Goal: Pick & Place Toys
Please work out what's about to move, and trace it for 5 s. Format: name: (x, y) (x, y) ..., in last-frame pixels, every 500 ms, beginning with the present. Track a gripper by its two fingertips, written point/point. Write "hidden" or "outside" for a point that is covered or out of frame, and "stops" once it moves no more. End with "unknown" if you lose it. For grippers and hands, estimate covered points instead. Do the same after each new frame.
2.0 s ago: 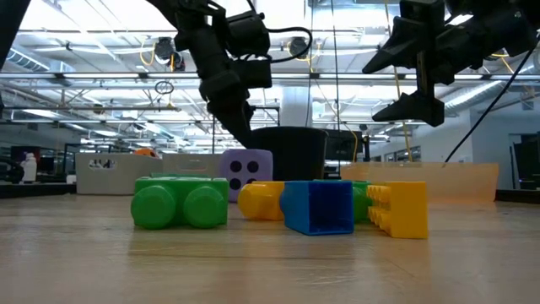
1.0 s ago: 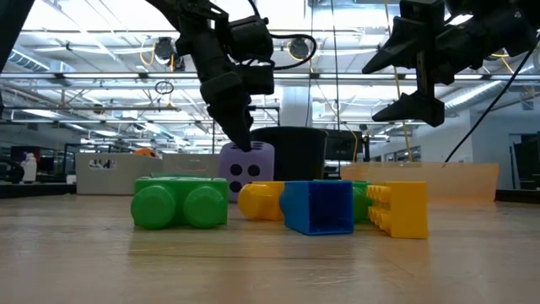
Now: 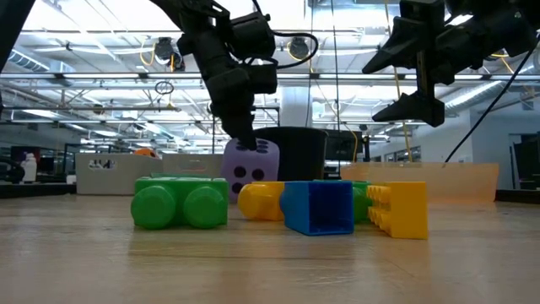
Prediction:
purple die: (251, 171) (250, 170) (243, 169) (236, 169) (236, 168) (234, 162) (231, 166) (229, 171) (245, 175) stops
robot's left gripper: (241, 172)/(239, 165) (240, 168)/(238, 164) (246, 147)/(245, 143) (233, 144)/(232, 143) (233, 140)/(233, 140) (234, 128)/(234, 127) (206, 100)/(206, 100) (160, 72)/(160, 72) (185, 63)/(188, 54) (224, 81)/(226, 51) (256, 113)/(241, 98)

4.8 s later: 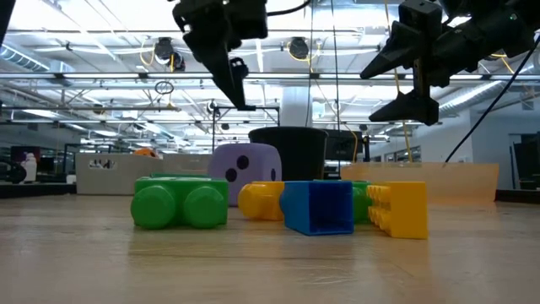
purple die: (245, 175) (245, 175) (245, 175) (245, 175) (245, 175) (233, 164) (204, 139) (165, 105) (129, 109) (118, 126) (119, 139)
robot's left gripper: (242, 108)/(229, 87) (265, 128)/(248, 117) (267, 139)/(247, 133) (265, 156)/(241, 150) (256, 168)/(231, 163) (249, 163)/(232, 158) (228, 134)/(214, 127) (177, 93)/(175, 85) (127, 98)/(143, 99) (123, 110)/(146, 112) (115, 125)/(139, 129)
robot's right gripper: (361, 79)/(370, 119) (363, 80)/(372, 121) (364, 82)/(373, 122) (368, 89)/(378, 128) stops

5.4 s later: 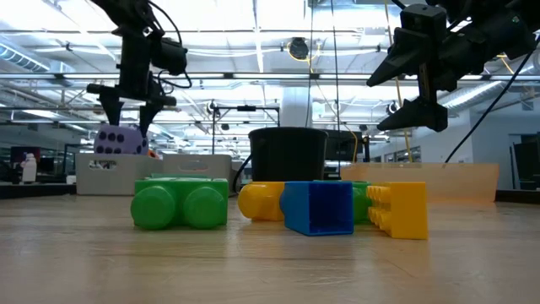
purple die: (121, 146) (118, 156) (119, 157) (120, 157) (116, 166) (114, 172) stops
robot's left gripper: (117, 131)/(141, 135) (113, 141)/(139, 145) (114, 142)/(146, 147) (115, 143)/(144, 147) (112, 142)/(146, 147) (115, 143)/(147, 146) (180, 104)/(205, 84) (239, 7)/outside outside outside outside

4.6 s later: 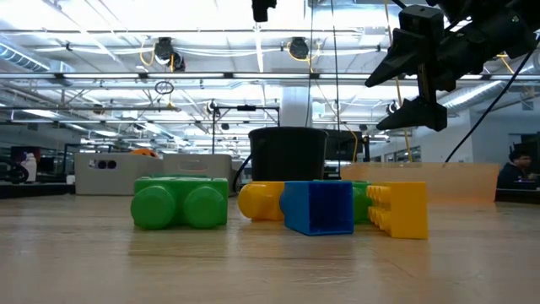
small dark green block: (179, 196) (179, 196) (179, 196) (179, 196) (179, 196) (179, 196) (179, 196) (173, 197) hidden (146, 204) (146, 204)
robot's left gripper: outside outside (300, 8)/outside (208, 106)/(232, 46) (200, 156)/(223, 104) (184, 195)/(211, 157) (178, 195)/(200, 162) (187, 196)/(201, 175) (192, 193)/(198, 184) (193, 191)/(194, 190) (182, 148)/(183, 146)
robot's right gripper: (366, 87)/(378, 128) (366, 87)/(377, 128) (354, 63)/(364, 109) (344, 13)/(345, 67) (344, 10)/(344, 65) (345, 15)/(346, 69) (345, 21)/(347, 74) (345, 21)/(347, 74) (345, 22)/(348, 75) (345, 22)/(348, 75) (346, 28)/(349, 79)

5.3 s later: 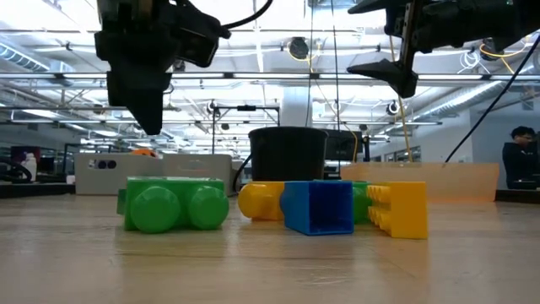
small dark green block: (146, 204) (146, 204) (146, 204) (137, 204) (128, 204) (118, 204) (108, 202) (138, 170) (192, 118) (200, 117) (194, 137)
robot's left gripper: (159, 135)/(160, 133) (171, 159)/(185, 139) (166, 185)/(187, 161) (157, 199)/(177, 179) (152, 210)/(172, 199) (125, 211)/(142, 207) (106, 210)/(119, 207) (118, 202)/(131, 197) (196, 129)/(210, 120) (205, 119)/(216, 113) (195, 133)/(205, 130)
robot's right gripper: (347, 16)/(347, 71) (350, 14)/(349, 70) (350, 14)/(349, 70) (350, 14)/(349, 70) (350, 14)/(349, 70) (350, 14)/(349, 70) (350, 14)/(349, 70) (350, 14)/(349, 70) (349, 9)/(348, 66) outside/(345, 57) (348, 5)/(346, 62)

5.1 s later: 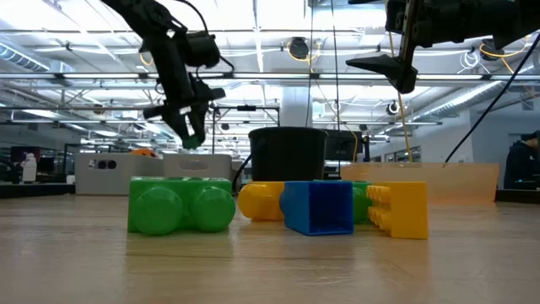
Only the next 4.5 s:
small dark green block: (192, 142) (192, 164) (192, 171) hidden hidden hidden hidden hidden hidden hidden
robot's left gripper: (194, 139)/(204, 137) (193, 166)/(204, 164) (195, 174)/(206, 172) (197, 175)/(213, 171) (234, 122)/(248, 111) (287, 58)/(296, 37) (291, 27)/outside (203, 45)/outside (173, 169)/(182, 145) (196, 175)/(207, 161)
robot's right gripper: (348, 5)/(346, 62) (348, 12)/(348, 68) (347, 15)/(349, 71) (347, 15)/(349, 71) (347, 15)/(349, 71) (347, 13)/(348, 69) (348, 17)/(349, 72) (354, 46)/(359, 95) stops

